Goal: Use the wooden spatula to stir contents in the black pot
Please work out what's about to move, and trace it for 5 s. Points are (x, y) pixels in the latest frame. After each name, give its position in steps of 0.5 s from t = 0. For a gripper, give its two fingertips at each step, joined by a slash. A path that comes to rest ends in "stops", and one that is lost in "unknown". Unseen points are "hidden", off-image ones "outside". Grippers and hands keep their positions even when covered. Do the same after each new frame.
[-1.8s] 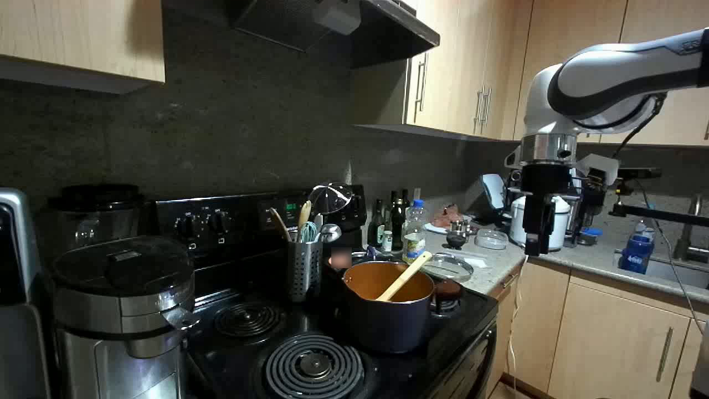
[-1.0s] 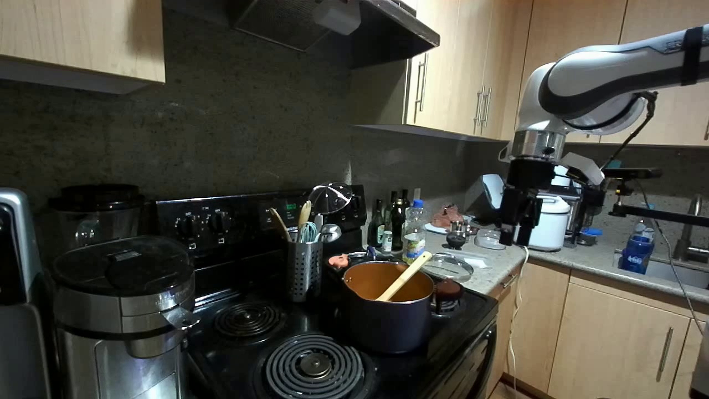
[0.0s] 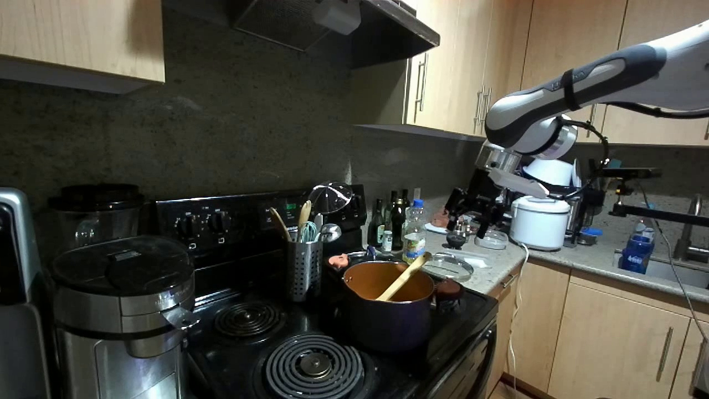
wooden spatula: (392, 288) (392, 288) (392, 288) (392, 288) (392, 288) (392, 287) (396, 284) (401, 273) (403, 262) stops
gripper: (478, 236)/(451, 230) (468, 239)/(441, 230) (466, 240)/(440, 231) (454, 251)/(427, 243) (442, 260)/(417, 252) (431, 258)/(420, 253) (427, 245)/(423, 243) (426, 231)/(422, 229) (426, 211)/(423, 210) (421, 212)/(418, 211) (412, 214)/(409, 213)

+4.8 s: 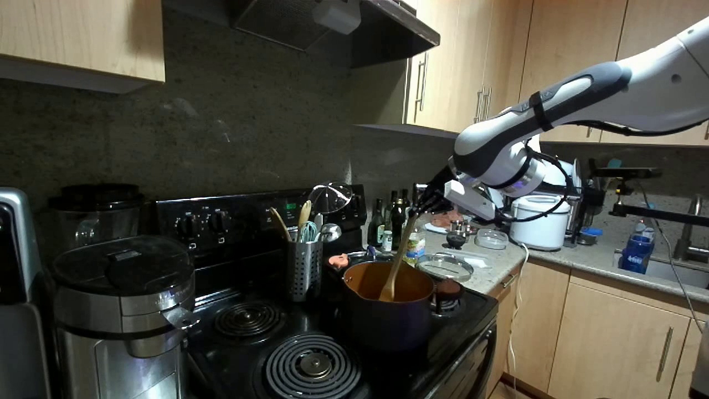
wooden spatula: (398, 264) (399, 255) (400, 247) (405, 242) (416, 252) (425, 266) (424, 257) (416, 257) (404, 259) (396, 254) (389, 249)
gripper: (415, 216)/(412, 215) (416, 202)/(413, 201) (423, 188)/(420, 186) (426, 190)/(424, 188) (437, 196)/(434, 195) (443, 217)/(440, 215) (445, 201)/(443, 200) (436, 201)/(433, 200) (422, 202)/(419, 201) (414, 201)/(411, 199) (405, 193)/(402, 192)

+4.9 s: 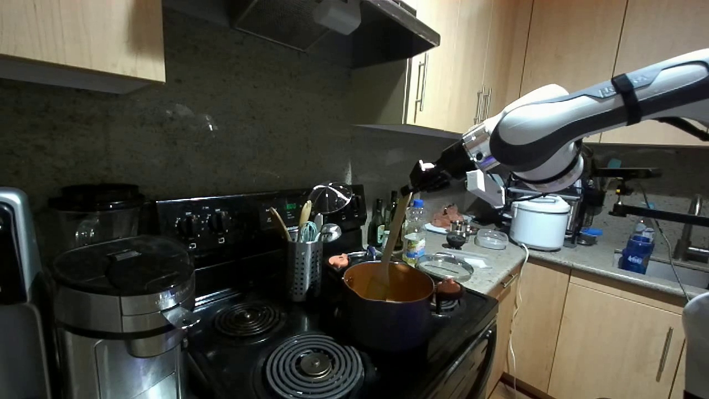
wooden spatula: (389, 249) (392, 248) (396, 246) (399, 245) (409, 251) (419, 256) (421, 259) (408, 259) (397, 256) (386, 252) (381, 249)
gripper: (406, 194)/(404, 193) (399, 188)/(397, 187) (403, 188)/(400, 188) (416, 193)/(413, 192) (424, 204)/(422, 203) (436, 213)/(434, 212) (439, 202)/(437, 201) (427, 202)/(425, 201) (410, 200)/(408, 200) (400, 198)/(398, 197) (395, 194)/(393, 193)

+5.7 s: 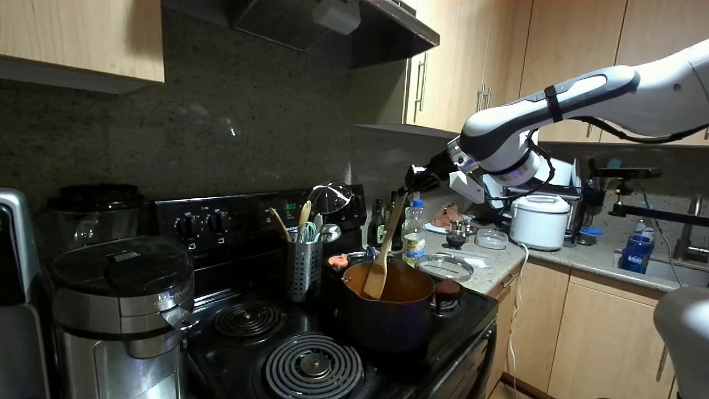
wooden spatula: (385, 247) (395, 254) (405, 260) (411, 268) (405, 267) (398, 266) (386, 265) (379, 260) (379, 254) (391, 255) (402, 256)
gripper: (403, 194)/(400, 193) (412, 205)/(410, 205) (419, 210)/(417, 209) (424, 215)/(421, 214) (419, 211)/(417, 211) (409, 210)/(407, 210) (395, 209)/(393, 209) (387, 208)/(384, 208) (387, 195)/(385, 195) (401, 193)/(398, 193) (412, 201)/(407, 201)

